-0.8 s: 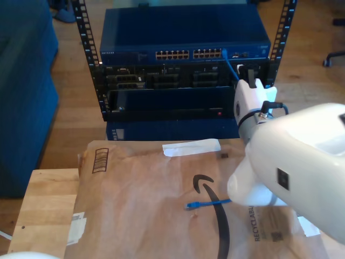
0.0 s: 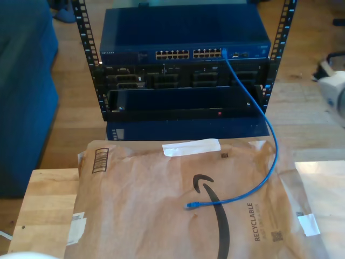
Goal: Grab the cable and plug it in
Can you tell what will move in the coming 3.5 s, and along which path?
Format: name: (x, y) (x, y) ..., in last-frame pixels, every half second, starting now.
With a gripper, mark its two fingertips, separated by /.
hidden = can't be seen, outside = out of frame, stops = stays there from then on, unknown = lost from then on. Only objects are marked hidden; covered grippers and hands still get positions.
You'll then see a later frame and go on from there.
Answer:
robot's right gripper: (320, 79)/(335, 110) outside outside outside outside outside stops

